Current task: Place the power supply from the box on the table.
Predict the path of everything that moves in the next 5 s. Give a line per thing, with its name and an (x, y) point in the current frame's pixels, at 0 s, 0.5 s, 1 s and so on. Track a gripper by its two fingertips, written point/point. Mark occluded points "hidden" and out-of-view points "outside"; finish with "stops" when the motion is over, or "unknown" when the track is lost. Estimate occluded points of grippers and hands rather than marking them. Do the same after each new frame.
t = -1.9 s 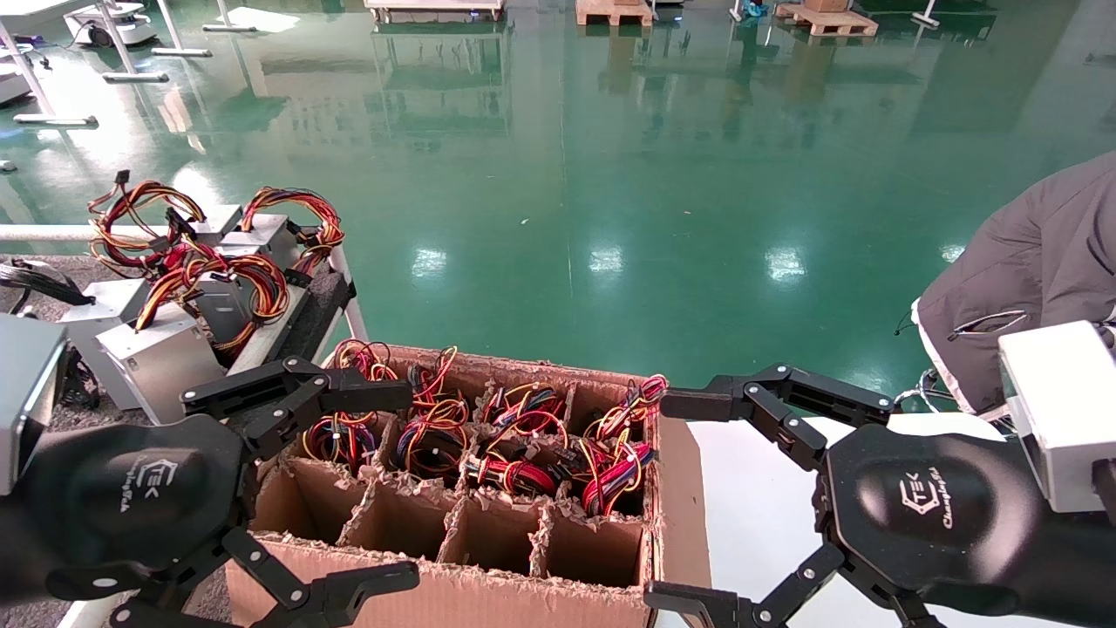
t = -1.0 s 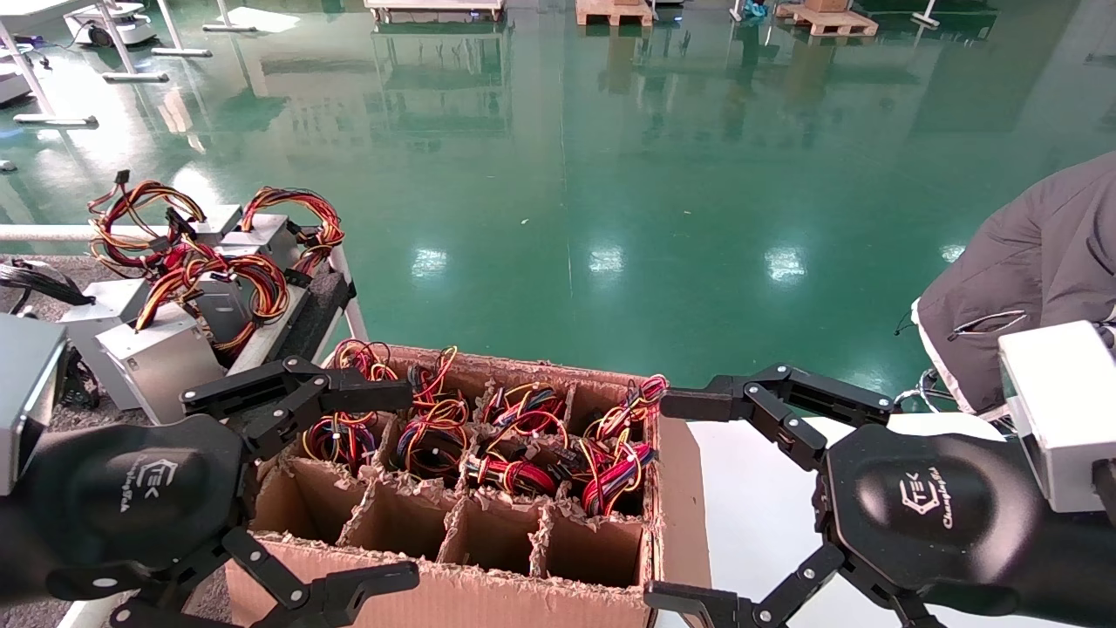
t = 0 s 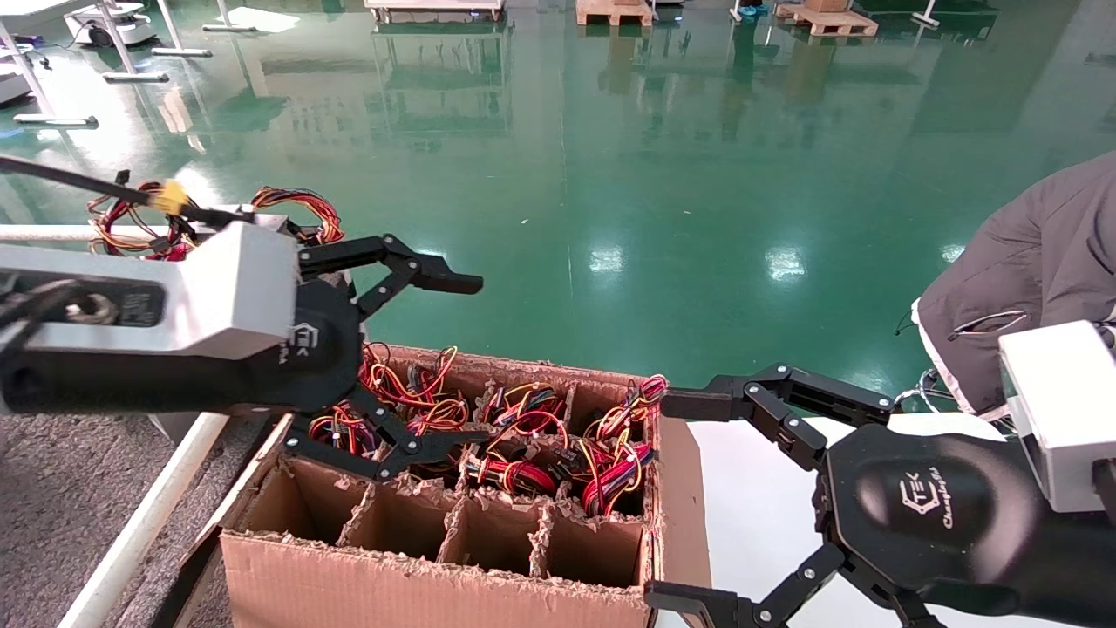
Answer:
left gripper: (481, 284)/(488, 438) (489, 343)/(484, 480) (495, 386)/(482, 511) (499, 401)/(483, 518) (503, 403)/(486, 518) (504, 412)/(488, 525) (504, 408)/(488, 513) (506, 396)/(495, 499) (510, 405)/(498, 495) (514, 415)/(500, 490) (517, 424)/(502, 485)
right gripper: (661, 403)/(645, 595) (661, 403)/(645, 595) (661, 403)/(645, 595) (661, 403)/(645, 595) (661, 403)/(645, 595) (661, 403)/(645, 595) (661, 403)/(645, 595) (661, 403)/(645, 595) (650, 415)/(636, 574) (638, 428)/(627, 554) (629, 441)/(619, 534)

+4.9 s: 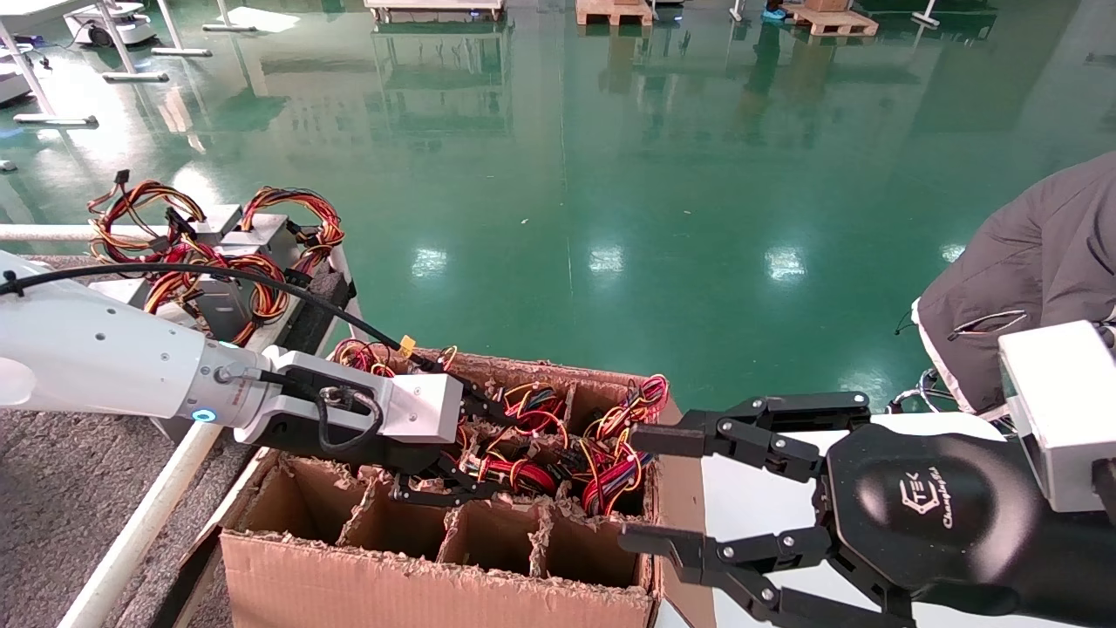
grey power supply with colored cables: (513, 495) (513, 495) (514, 494) (515, 490) (515, 462) (514, 384) (520, 277) (476, 152) (326, 73) (179, 70) (111, 81)
left gripper: (518, 422)/(502, 487) (515, 431)/(502, 479) (512, 440)/(501, 472) (507, 434)/(499, 453) (497, 360)/(494, 376) (496, 230)/(494, 248) (490, 119)/(490, 138) outside outside outside outside
right gripper: (630, 438)/(619, 537) (628, 452)/(620, 522) (626, 467)/(622, 506) (624, 478)/(623, 494) (625, 473)/(622, 498) (629, 449)/(620, 522) (643, 419)/(629, 566) (657, 406)/(641, 591) stops

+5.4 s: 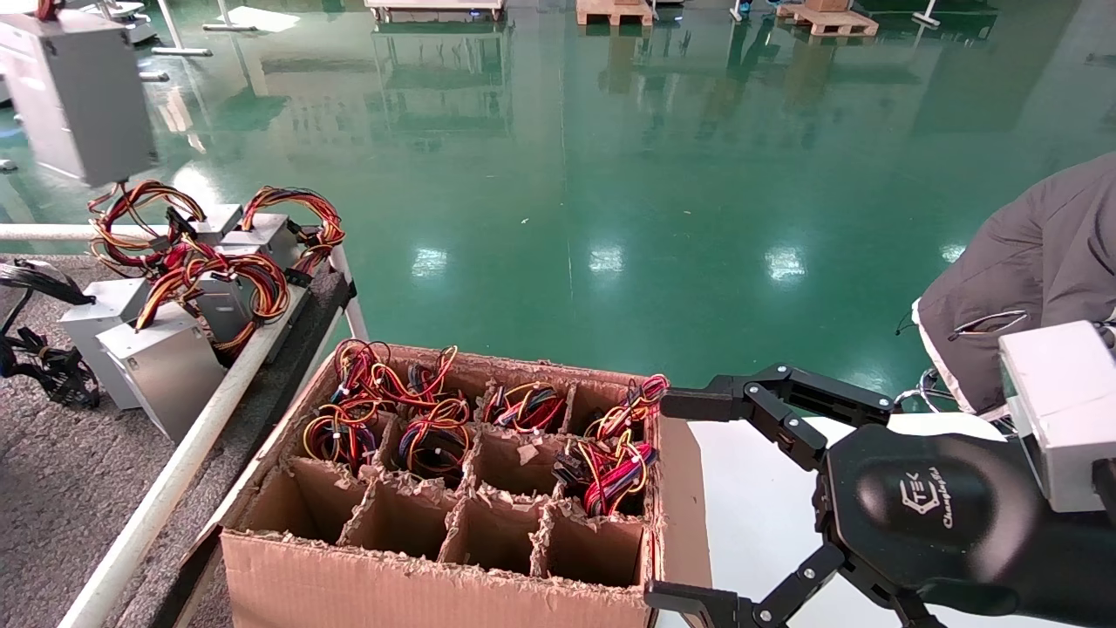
grey power supply with colored cables: (75, 91) (165, 68) (73, 128) (50, 155) (25, 174) hidden hidden hidden hidden hidden hidden

